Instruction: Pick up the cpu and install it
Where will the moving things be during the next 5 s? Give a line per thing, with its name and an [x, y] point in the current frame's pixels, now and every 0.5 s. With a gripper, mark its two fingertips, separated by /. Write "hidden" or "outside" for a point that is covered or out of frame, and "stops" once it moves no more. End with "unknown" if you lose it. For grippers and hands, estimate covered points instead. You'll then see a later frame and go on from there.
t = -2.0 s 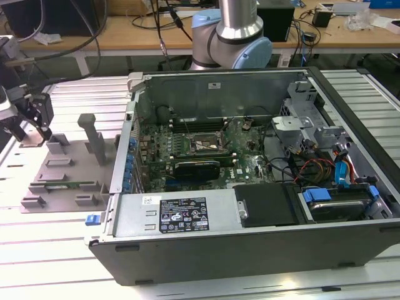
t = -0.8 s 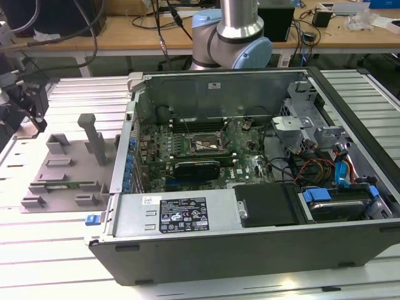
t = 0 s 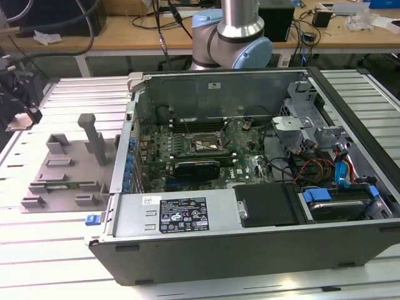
square silver CPU: [20, 122] [16, 116] [12, 109] [8, 103] [5, 98] [2, 92] [10, 91] [19, 91] [29, 90] [38, 90] [48, 89]
gripper: [35, 119]/[12, 120] [31, 112]/[7, 113] [28, 107]/[3, 108] [24, 100]/outside [20, 92]/outside [17, 88]/outside [24, 88]/outside [30, 88]/[3, 89] [41, 88]/[14, 88] [57, 87]/[31, 88] [70, 87]/[43, 88]

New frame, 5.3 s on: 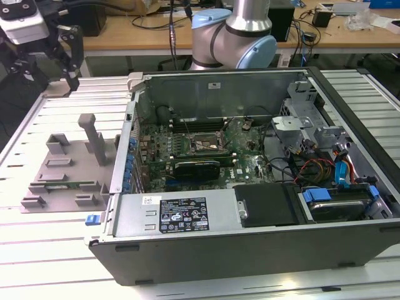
square silver CPU: [57, 89] [65, 89] [75, 88] [83, 88] [92, 88] [104, 87] [116, 86] [128, 86] [141, 85] [153, 85] [164, 84]
gripper: [75, 87]/[48, 88] [83, 87]/[57, 88] [93, 87]/[67, 88] [100, 87]/[74, 88] [110, 87]/[84, 87] [121, 86]/[95, 87] [132, 86]/[106, 87] [142, 86]/[117, 87] [157, 86]/[132, 87] [168, 86]/[143, 86] [179, 85]/[154, 86]

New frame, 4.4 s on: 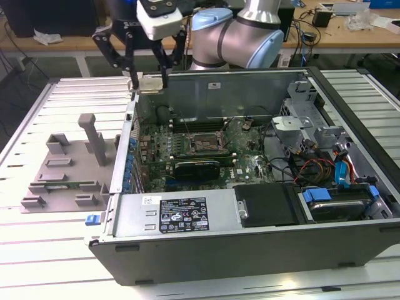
square silver CPU: [151, 85] [162, 85] [171, 84] [179, 84] [183, 84] [187, 85] [190, 86] [194, 86] [198, 87] [202, 89] [203, 93]
gripper: [166, 86]/[140, 86] [177, 85]/[152, 86] [186, 85]/[161, 86] [193, 85]/[168, 86] [193, 85]/[168, 86] [199, 86]/[174, 86] [204, 87]/[179, 87] [207, 88]/[182, 88] [210, 88]/[186, 89] [214, 90]/[190, 91] [218, 94]/[195, 95]

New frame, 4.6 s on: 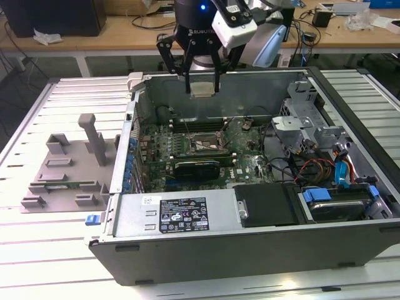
square silver CPU: [202, 89] [203, 93] [204, 97] [205, 101] [206, 105] [205, 108] [204, 112] [204, 114] [203, 118] [203, 121] [203, 124]
gripper: [215, 91]/[191, 91] [219, 95]/[196, 96] [221, 100]/[198, 101] [219, 104]/[197, 104] [216, 106]/[194, 107] [215, 109]/[194, 110] [215, 112]/[194, 113] [214, 116]/[194, 117] [213, 120]/[194, 120] [213, 123]/[193, 124] [212, 124]/[193, 125]

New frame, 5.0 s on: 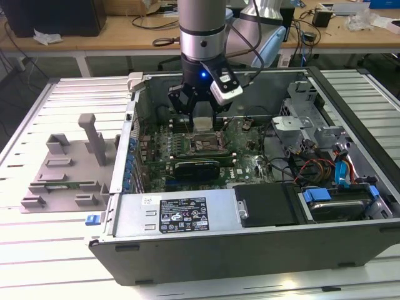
gripper: [212, 124]/[193, 125] [212, 125]/[193, 126] [212, 125]/[193, 126] [212, 126]/[193, 126] [213, 126]/[194, 126] [213, 127]/[194, 125] [213, 128]/[195, 125] [213, 129]/[196, 124] [213, 130]/[197, 124] stops

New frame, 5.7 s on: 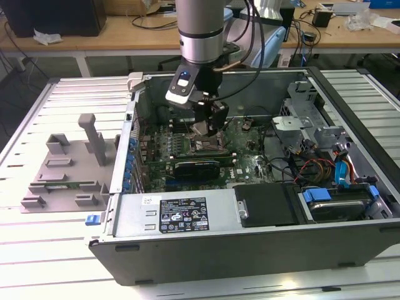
square silver CPU: [202, 127] [203, 128] [203, 129] [203, 129] [204, 133] [204, 136] [205, 139] stops
gripper: [211, 135]/[201, 124] [210, 136]/[202, 124] [209, 137]/[203, 125] [208, 138]/[204, 125] [206, 140]/[204, 127] [208, 144]/[206, 132] [208, 147]/[205, 135] stops

